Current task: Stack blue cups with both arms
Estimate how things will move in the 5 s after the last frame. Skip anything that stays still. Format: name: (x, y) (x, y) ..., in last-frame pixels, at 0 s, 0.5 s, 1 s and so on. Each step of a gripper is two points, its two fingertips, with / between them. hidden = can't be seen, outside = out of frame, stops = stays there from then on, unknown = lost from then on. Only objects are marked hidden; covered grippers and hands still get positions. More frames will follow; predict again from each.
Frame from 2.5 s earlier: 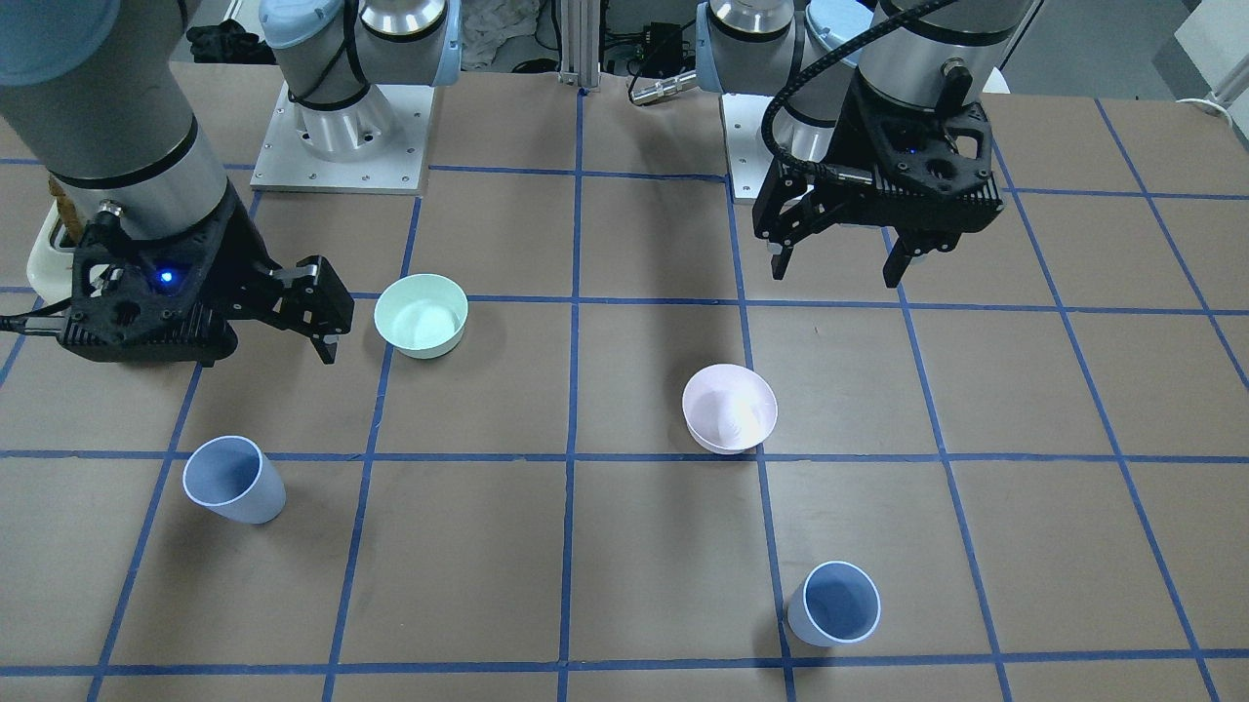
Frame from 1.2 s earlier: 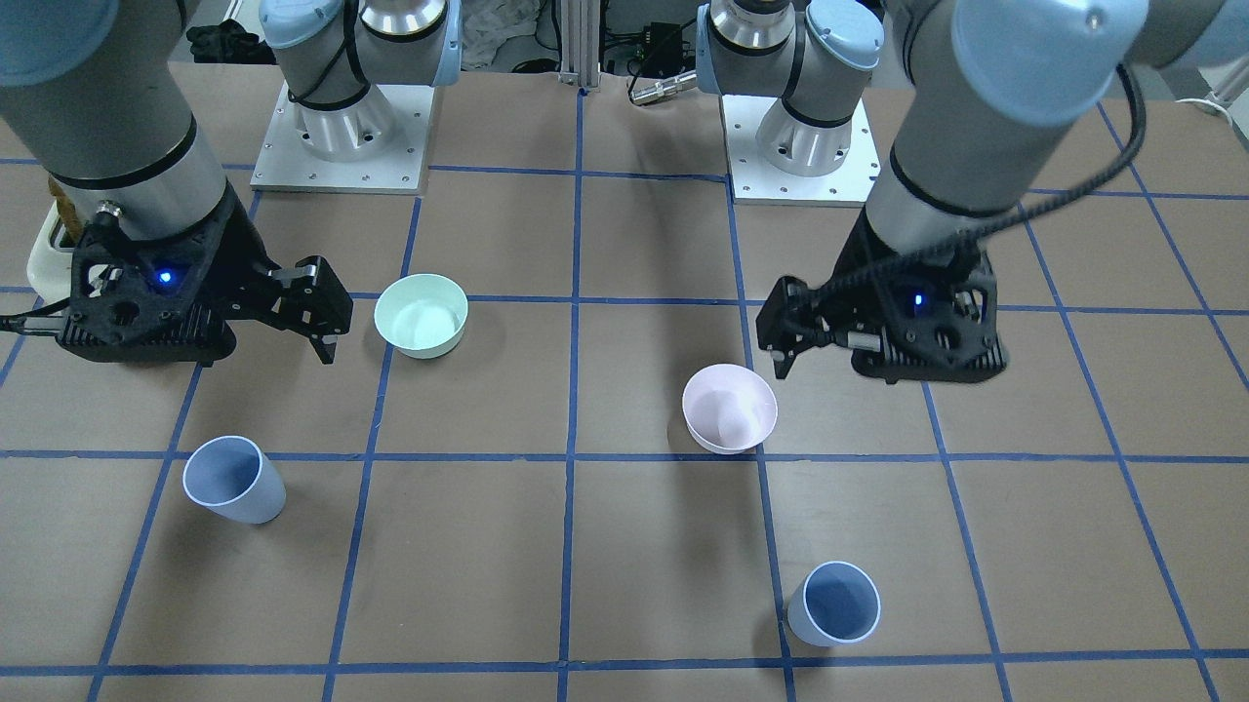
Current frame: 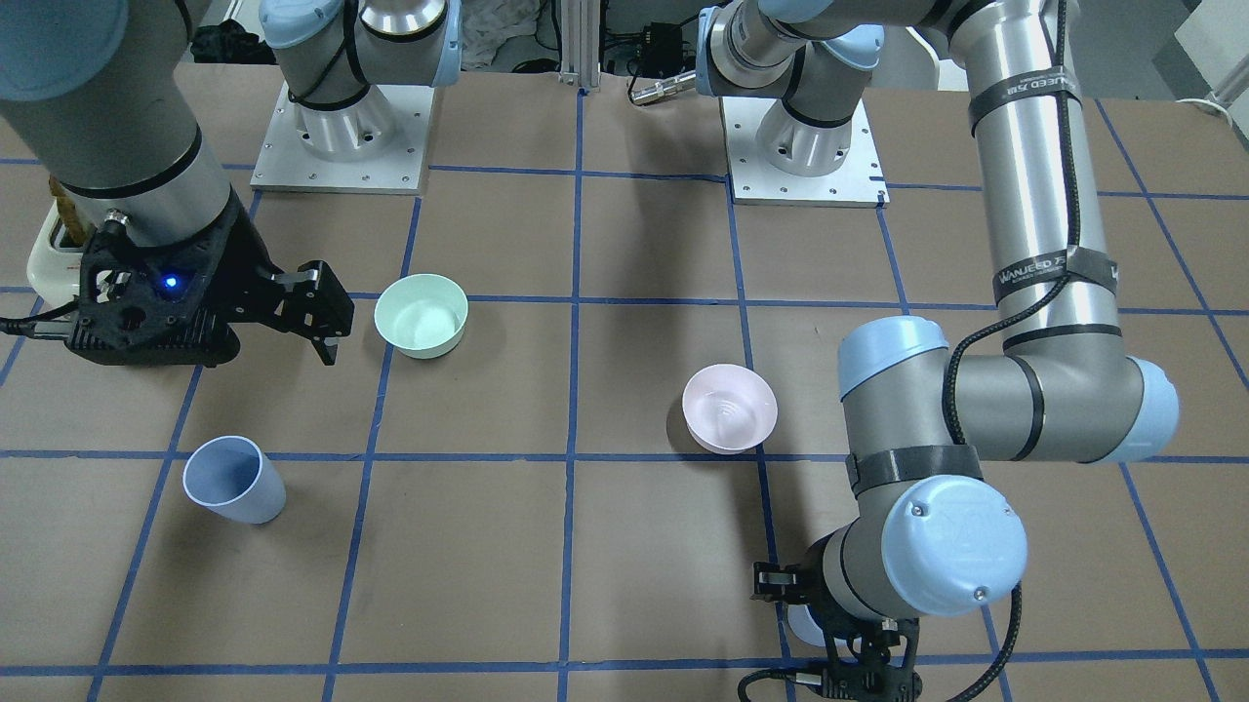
blue cup: (833, 604) (825, 593) (744, 548) (651, 496) (588, 457) (562, 441) stops
robot's left gripper: (839, 594)/(767, 589) (806, 589)/(794, 588) (745, 544)/(741, 544) (610, 478)/(607, 478) (558, 446)/(555, 447) (557, 441)/(542, 445) (635, 419)/(568, 438) (819, 372)/(725, 381) (908, 315)/(801, 319) (921, 309)/(814, 314) (923, 309)/(815, 311)
robot's right gripper: (328, 358)/(221, 360) (329, 358)/(223, 360) (329, 358)/(222, 360) (328, 359)/(221, 360) (323, 359)/(217, 361) (322, 360)/(215, 361) (318, 362)/(212, 363) (253, 422)/(153, 419) (199, 485)/(110, 479) (236, 466)/(156, 461) (244, 464)/(183, 461)

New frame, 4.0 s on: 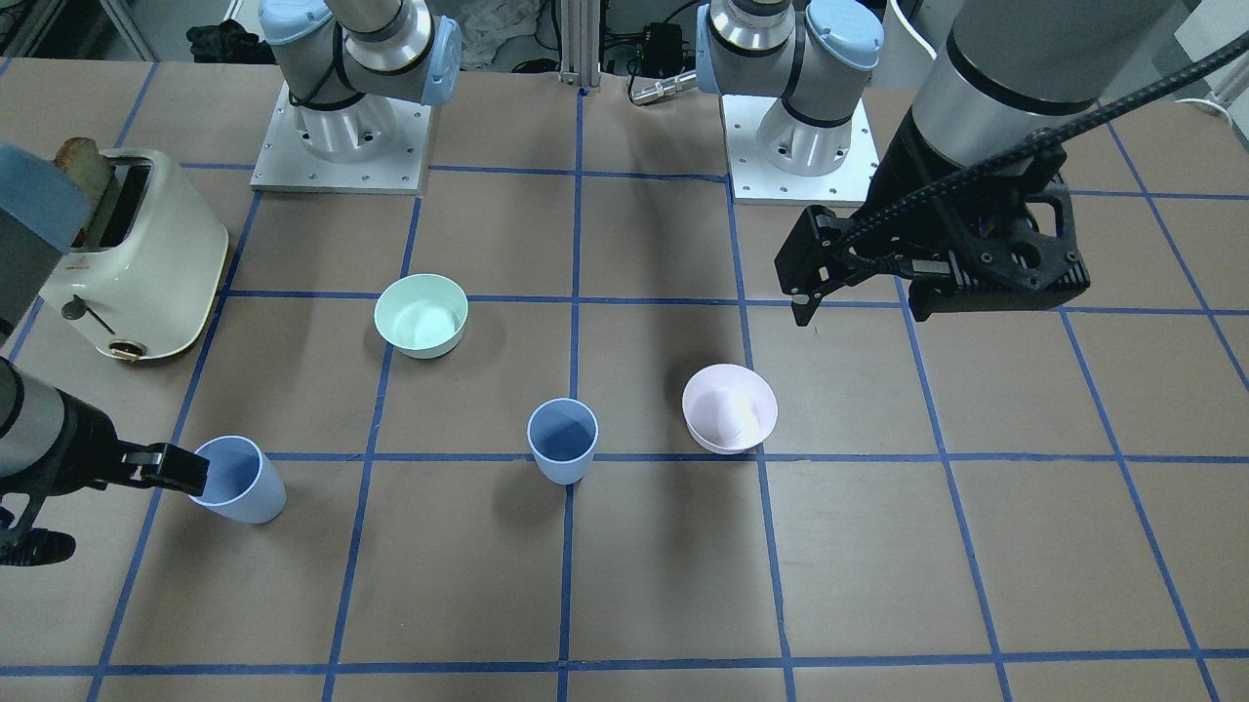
blue cup: (234, 480) (237, 478) (241, 476) (244, 474) (363, 449) (479, 417) (557, 385) (562, 401) (562, 411) (562, 421) (562, 425)
robot's left gripper: (908, 315)/(801, 319) (921, 309)/(814, 314) (923, 309)/(815, 311) stops
robot's right gripper: (199, 485)/(110, 479) (236, 466)/(156, 461) (244, 464)/(183, 461) (215, 465)/(211, 465) (287, 452)/(283, 451) (462, 390)/(458, 389) (527, 365)/(523, 363) (533, 381)/(528, 380) (535, 390)/(531, 388) (533, 412)/(524, 410) (467, 442)/(385, 433)

